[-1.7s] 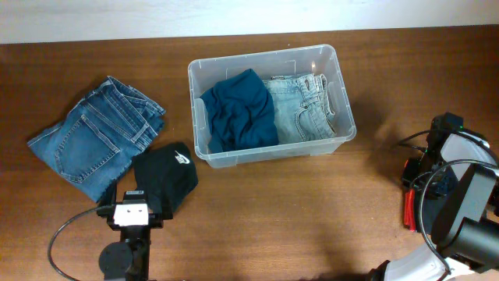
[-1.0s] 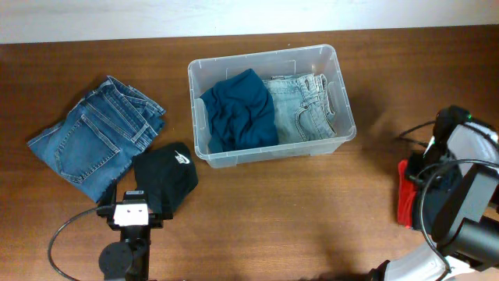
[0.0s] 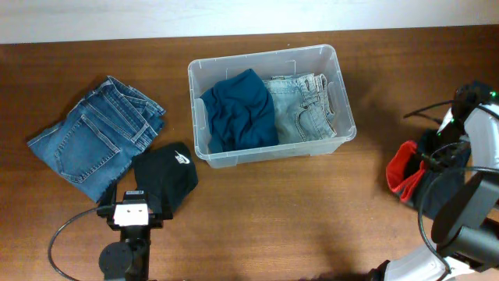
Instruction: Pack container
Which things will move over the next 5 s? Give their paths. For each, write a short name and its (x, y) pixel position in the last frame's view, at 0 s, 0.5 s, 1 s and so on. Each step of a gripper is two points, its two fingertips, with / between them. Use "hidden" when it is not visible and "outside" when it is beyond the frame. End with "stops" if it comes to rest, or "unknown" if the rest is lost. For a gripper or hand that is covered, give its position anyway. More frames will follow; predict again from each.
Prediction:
black garment with red trim: (426, 175) (423, 140) (419, 105) (369, 99) (319, 92) (298, 91) (296, 101) (297, 110) (294, 112) (290, 113) (290, 112)
robot's right gripper: (425, 169)/(426, 169) (433, 153)/(434, 153) (428, 103)/(429, 103) (340, 73)/(341, 73) (321, 69)/(322, 69) (308, 64)/(309, 64) (300, 78)/(300, 78) (309, 94)/(309, 94) (297, 121)/(306, 102) (297, 111)/(297, 110) (285, 110)/(285, 110)

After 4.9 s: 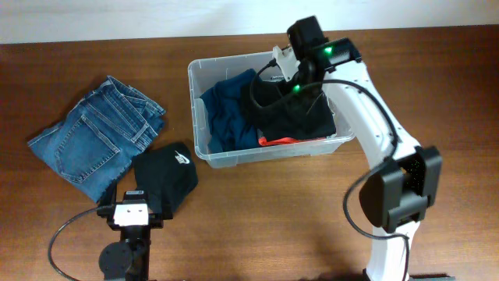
robot's right gripper: (288, 103)/(288, 103) (282, 125)/(283, 125) (280, 97)/(280, 96) (260, 143)/(263, 141) (260, 142)/(264, 140) (297, 69)/(335, 53) (483, 53)/outside outside stops

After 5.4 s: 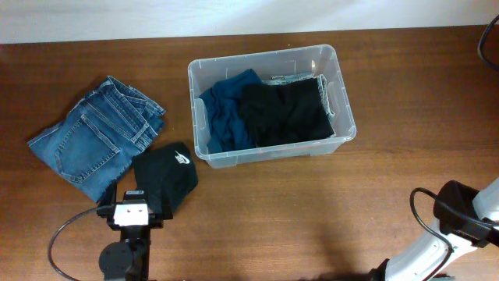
black garment with white logo: (165, 177) (165, 177) (165, 177) (165, 177) (165, 177) (165, 177) (166, 178) (166, 179) (166, 180) (165, 180) (181, 152)
robot's left gripper: (116, 180)/(160, 178) (116, 180)/(160, 178) (140, 178)/(182, 186) (144, 184)/(184, 188) (153, 181)/(188, 178) (152, 179)/(186, 176) (158, 170)/(194, 176) (159, 176)/(194, 180) (163, 177)/(184, 180) (172, 179)/(174, 179) (166, 163)/(171, 162)

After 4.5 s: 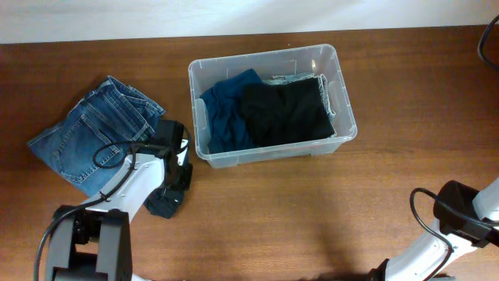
black garment with white logo: (165, 180) (181, 152) (198, 124) (229, 111) (233, 120) stops
robot's left gripper: (172, 179)/(174, 179) (166, 163)/(171, 162) (168, 114)/(174, 113) (230, 102)/(237, 101) (234, 114)/(240, 114) (226, 120)/(239, 119) (218, 115)/(248, 113) (217, 112)/(251, 111) (219, 114)/(249, 114) (232, 114)/(235, 114) (231, 125)/(234, 125)

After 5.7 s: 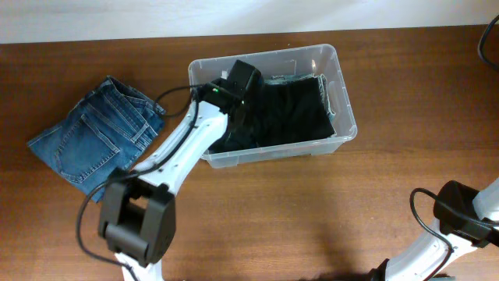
robot's left gripper: (233, 118)/(233, 118) (232, 103)/(232, 103) (225, 130)/(230, 130) (217, 136)/(240, 136) (222, 106)/(249, 105) (241, 108)/(241, 108) (242, 117)/(242, 117) (232, 101)/(232, 101) (232, 127)/(232, 127) (226, 128)/(226, 128) (143, 105)/(148, 103)

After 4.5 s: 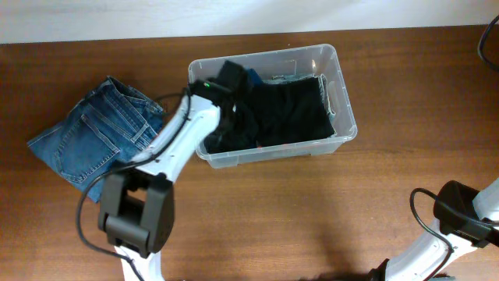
robot's left gripper: (226, 128)/(226, 128) (143, 105)/(148, 103) (98, 135)/(108, 127) (81, 181)/(88, 167) (75, 201)/(91, 169) (86, 189)/(101, 161) (89, 187)/(101, 166) (92, 185)/(101, 169) (102, 172)/(103, 170) (90, 164)/(90, 163) (98, 183)/(97, 172)

